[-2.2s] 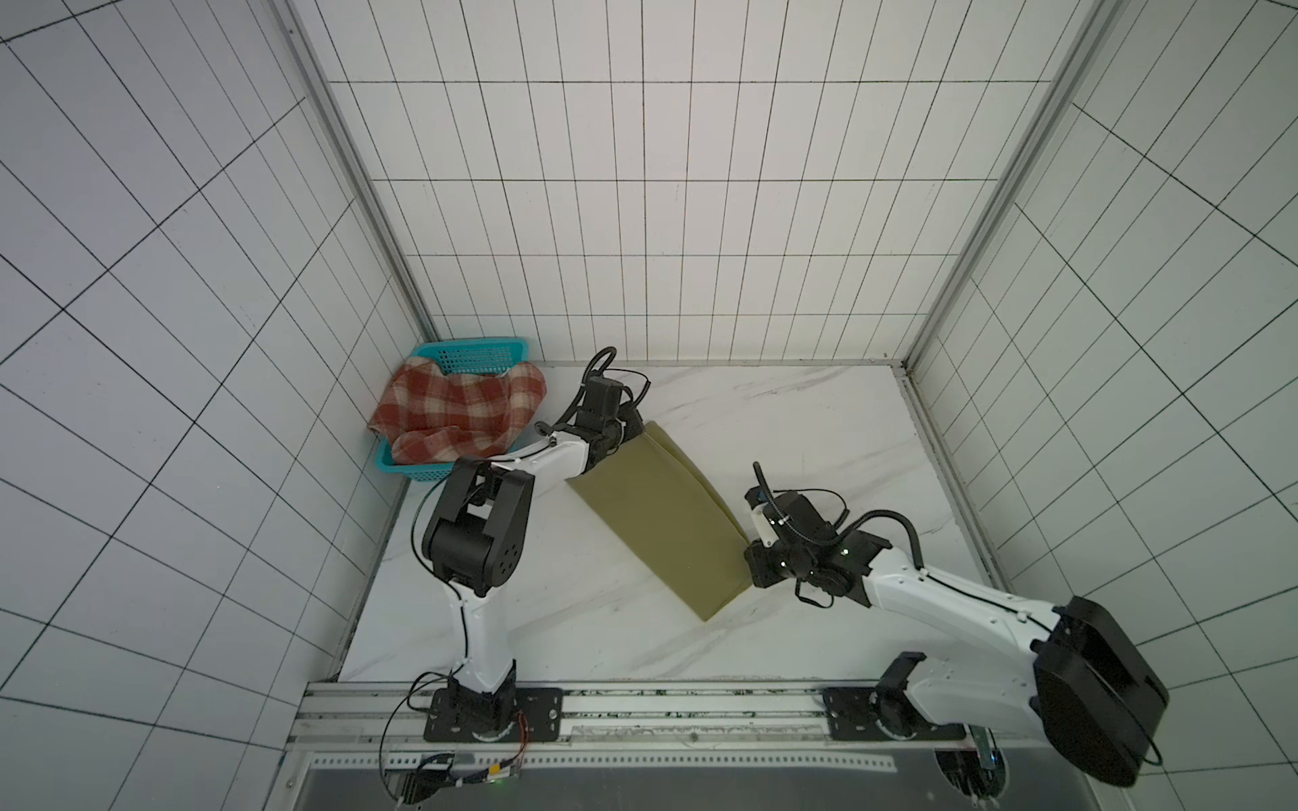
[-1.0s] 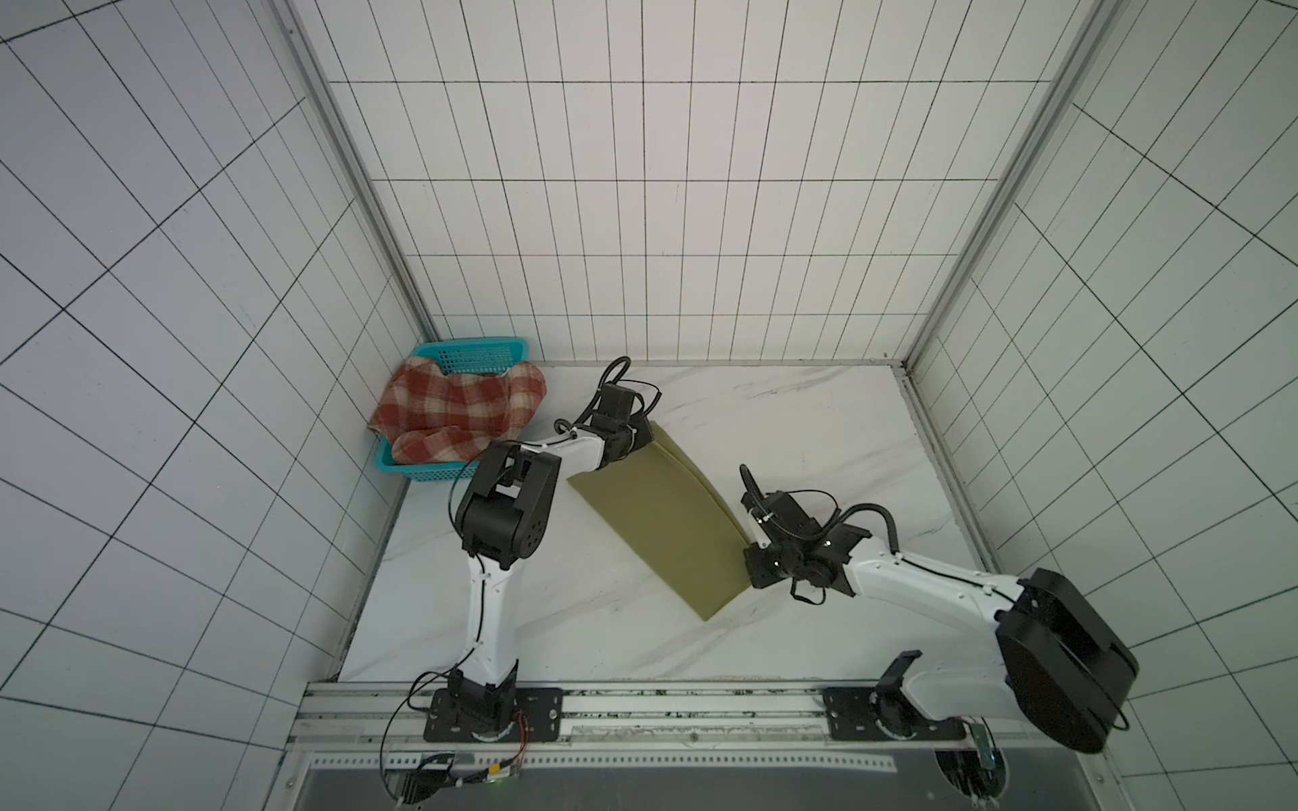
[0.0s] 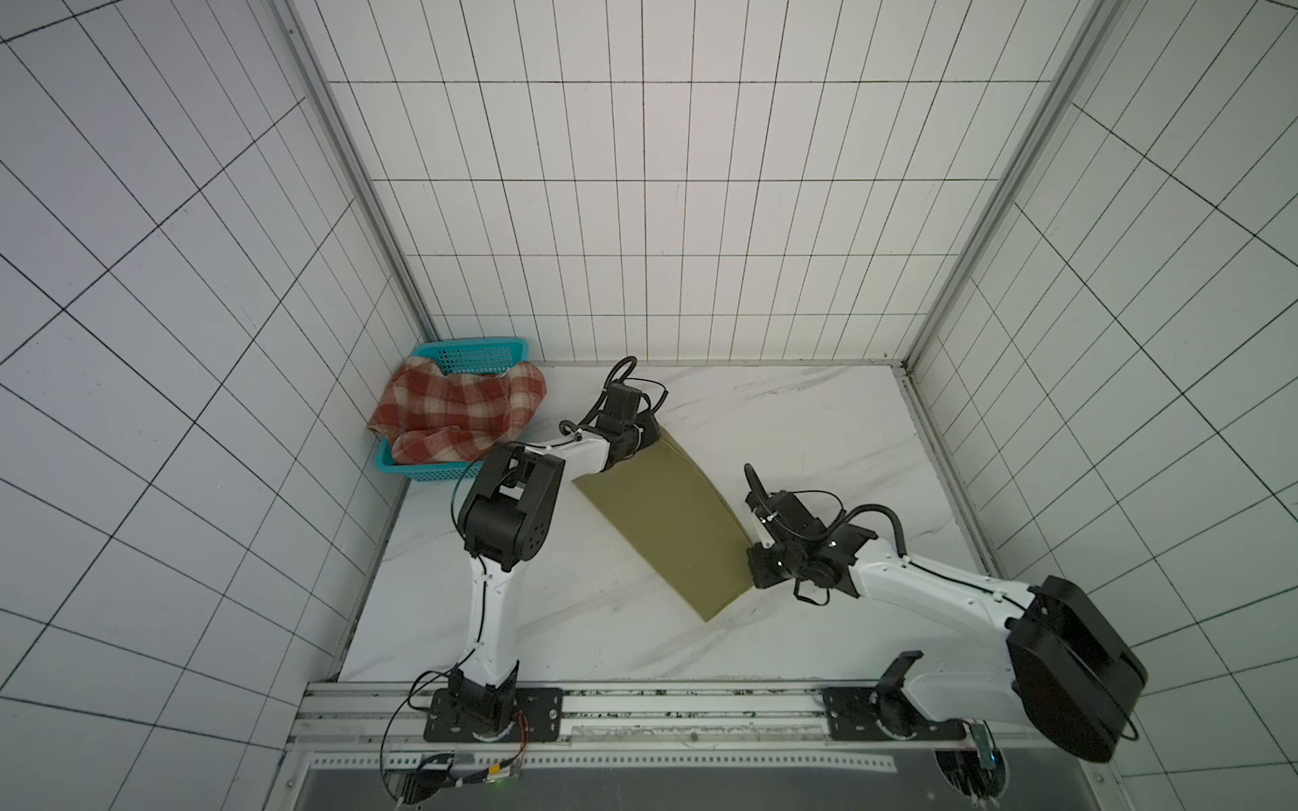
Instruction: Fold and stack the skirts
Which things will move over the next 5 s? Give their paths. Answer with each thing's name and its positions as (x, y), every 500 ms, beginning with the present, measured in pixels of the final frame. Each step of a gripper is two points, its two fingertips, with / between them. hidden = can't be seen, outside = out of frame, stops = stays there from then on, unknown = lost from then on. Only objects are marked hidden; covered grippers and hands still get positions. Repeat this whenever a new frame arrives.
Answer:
robot's left gripper: (654, 429)/(654, 429) (656, 429)/(656, 428) (652, 426)/(661, 422) (639, 423)/(648, 418) (639, 466)/(646, 462) (636, 467)/(643, 464) (632, 474)/(639, 471) (630, 489)/(636, 487) (617, 489)/(622, 486) (614, 473)/(619, 471) (609, 485)/(615, 482)
robot's right gripper: (752, 557)/(752, 557) (752, 557)/(752, 557) (744, 561)/(759, 556) (750, 556)/(750, 556) (756, 550)/(756, 550) (751, 556)/(762, 553) (742, 566)/(751, 563) (738, 555)/(746, 554) (743, 500)/(749, 500) (756, 488)/(767, 487) (762, 499)/(773, 498)

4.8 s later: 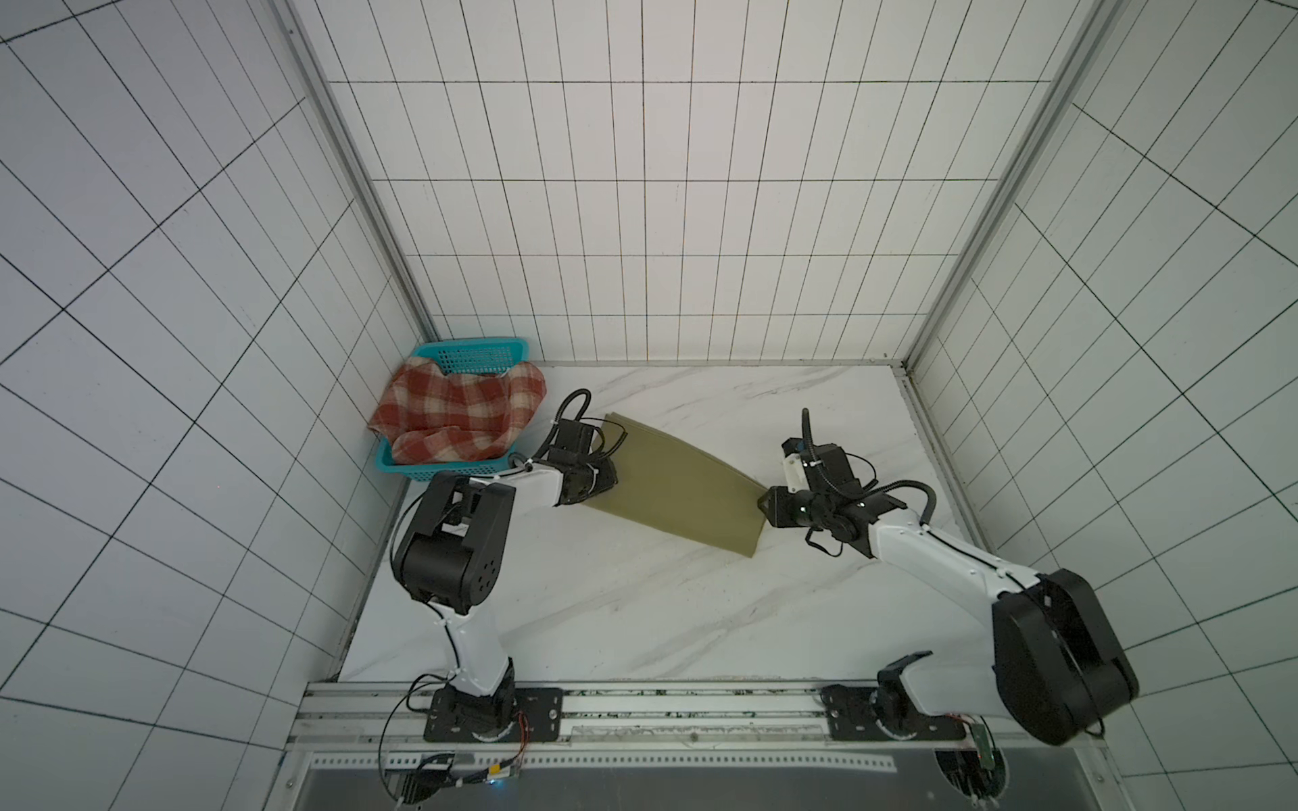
olive green skirt: (673, 487) (678, 502) (681, 515) (681, 515) (659, 515) stops
robot's left gripper: (608, 479)/(614, 476) (621, 510)/(626, 509) (618, 534)/(624, 532) (622, 536)/(627, 534) (600, 525)/(605, 523) (645, 506)/(651, 505) (684, 536)/(690, 536) (690, 541)/(696, 541) (696, 543)/(701, 543) (702, 543)/(708, 543) (707, 542)/(713, 542)
robot's right gripper: (759, 500)/(769, 499) (766, 500)/(776, 500) (769, 519)/(785, 519) (776, 529)/(793, 532) (743, 550)/(757, 551) (761, 535)/(781, 537) (763, 539)/(781, 544) (754, 535)/(769, 539) (748, 533)/(761, 538) (742, 533)/(754, 536) (741, 532)/(750, 536)

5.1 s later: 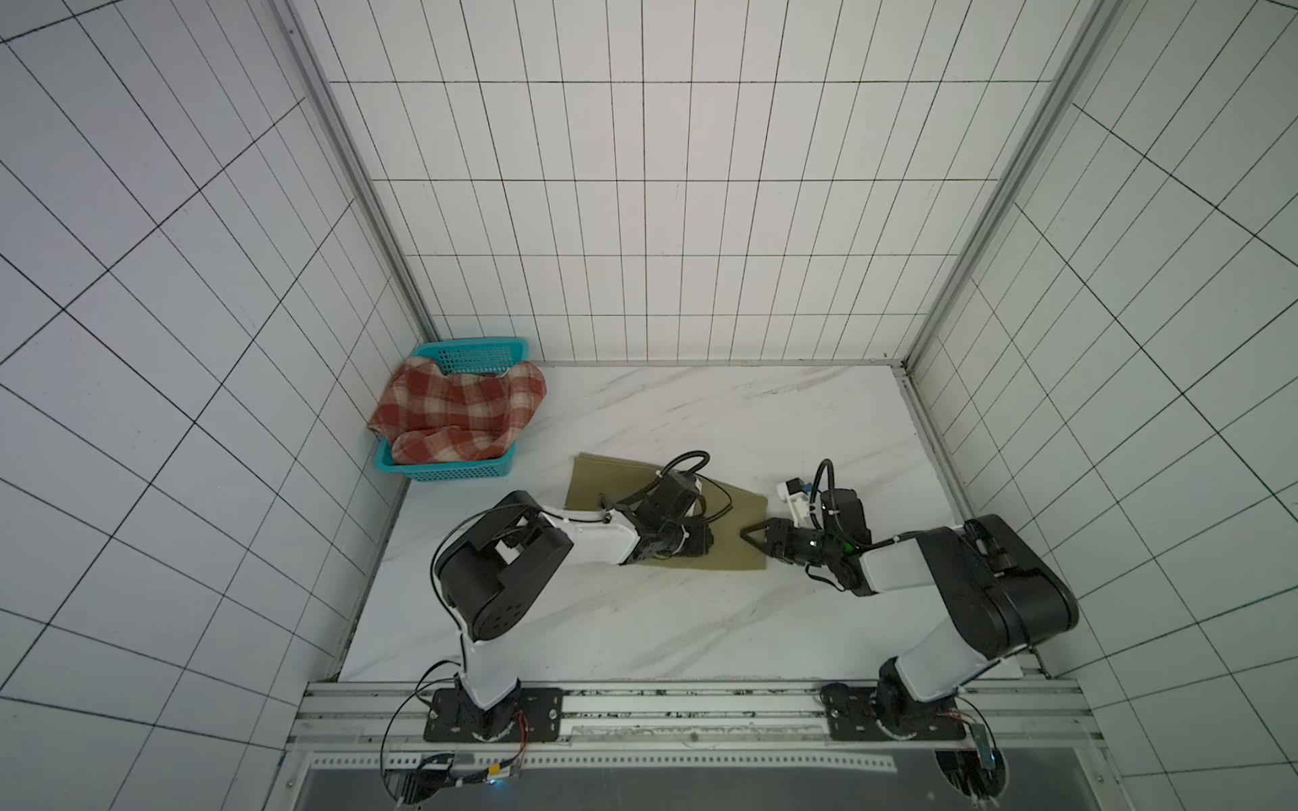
olive green skirt: (659, 515) (661, 515) (681, 515) (696, 516) (711, 516) (726, 517) stops
robot's left gripper: (708, 542)/(713, 542) (709, 541)/(715, 541) (660, 505)/(665, 504) (642, 517)/(647, 516) (654, 532)/(658, 530) (699, 543)/(703, 541) (719, 546)/(723, 544) (717, 545)/(722, 543) (715, 546)/(721, 544) (727, 536)/(733, 534) (739, 525)/(745, 523)
robot's right gripper: (741, 532)/(749, 535) (745, 535)/(746, 535) (761, 525)/(762, 526) (775, 519)/(776, 519) (789, 499)/(789, 499) (784, 486)/(785, 486) (755, 497)/(756, 497) (745, 492)/(746, 492) (756, 485)/(757, 485) (771, 483)/(772, 483) (776, 473)/(777, 473)

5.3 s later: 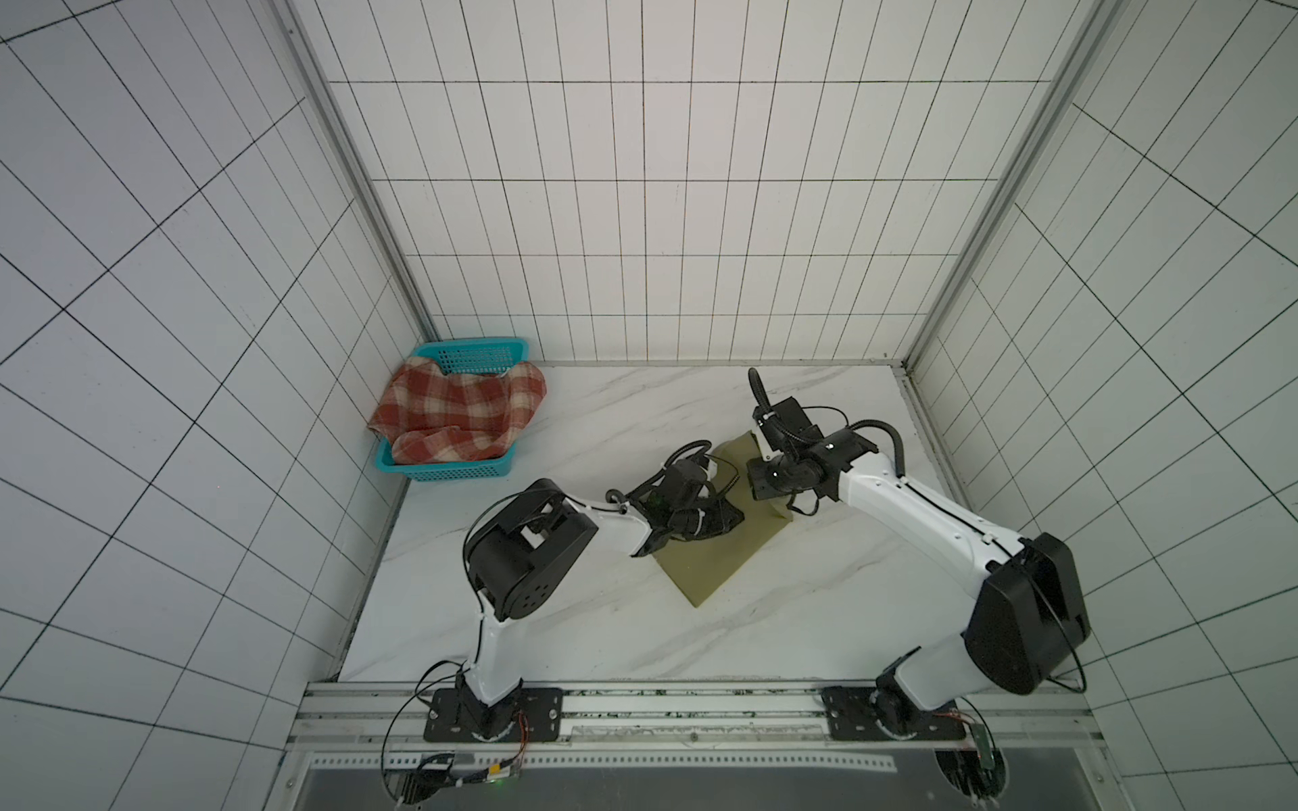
robot's left gripper: (738, 518)/(744, 517) (684, 521)/(690, 520) (687, 549)/(692, 548) (712, 547)/(717, 546) (715, 546)/(719, 545) (708, 545)/(713, 544) (764, 524)/(769, 524) (777, 548)/(782, 547) (785, 526)/(790, 526) (779, 536)/(783, 536) (774, 528)/(778, 527)
robot's right gripper: (759, 475)/(761, 475) (765, 468)/(766, 468) (796, 467)/(797, 467) (756, 475)/(757, 475) (728, 495)/(729, 495) (748, 492)/(748, 492) (786, 474)/(787, 474) (794, 466)/(795, 466) stops

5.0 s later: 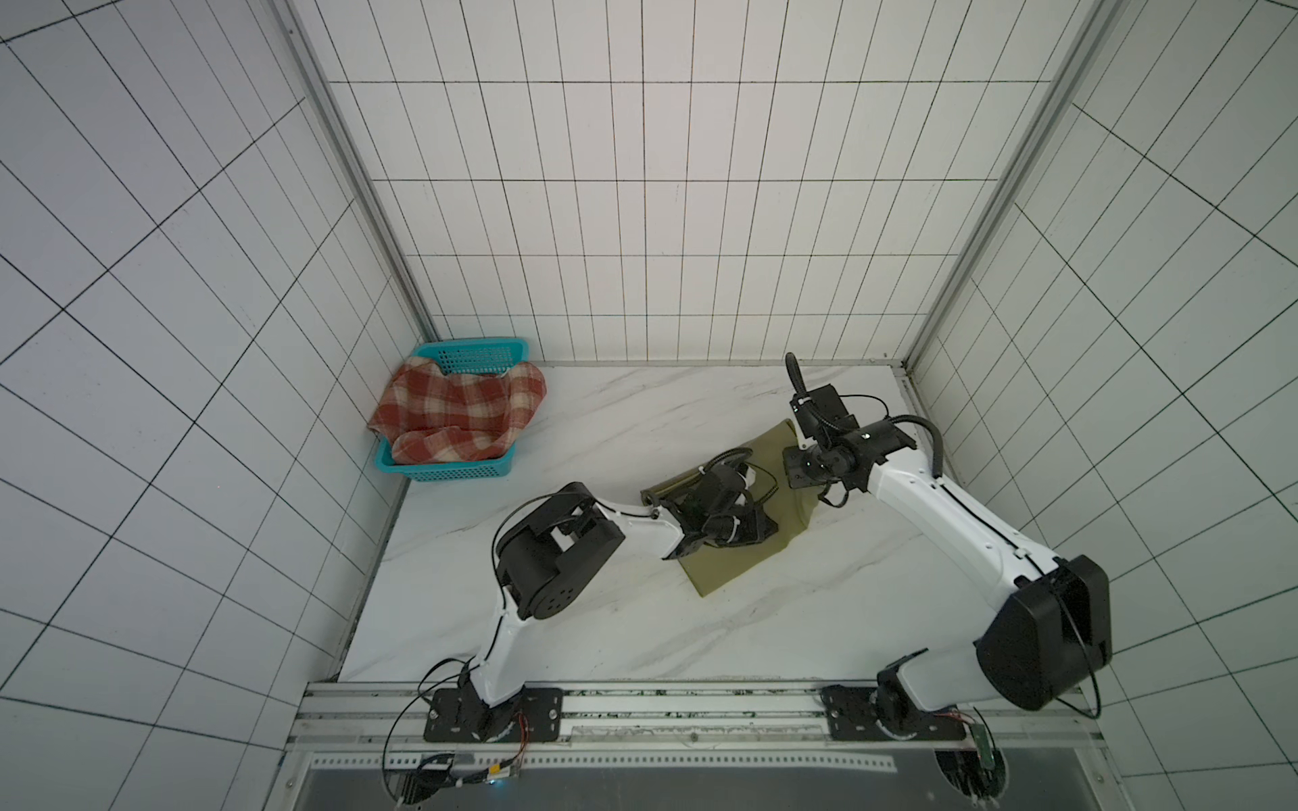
olive green skirt: (734, 509) (739, 504) (732, 508) (720, 514) (715, 520) stops
robot's left gripper: (774, 528)/(778, 527) (702, 532)/(707, 530) (706, 547)/(710, 547) (710, 549)/(714, 548) (698, 551)/(702, 550) (686, 550)/(689, 548) (681, 551)/(685, 550) (661, 528)/(664, 527) (652, 527)/(655, 526) (660, 509)/(664, 507) (661, 512)/(665, 511)
robot's right gripper: (804, 463)/(805, 463) (806, 454)/(807, 454) (766, 468)/(767, 468) (720, 486)/(721, 486) (706, 512)/(707, 511) (699, 516)/(699, 516) (696, 524)/(696, 524) (685, 531)/(699, 526) (679, 529)/(698, 523) (680, 523)/(703, 515) (711, 509)/(734, 505)

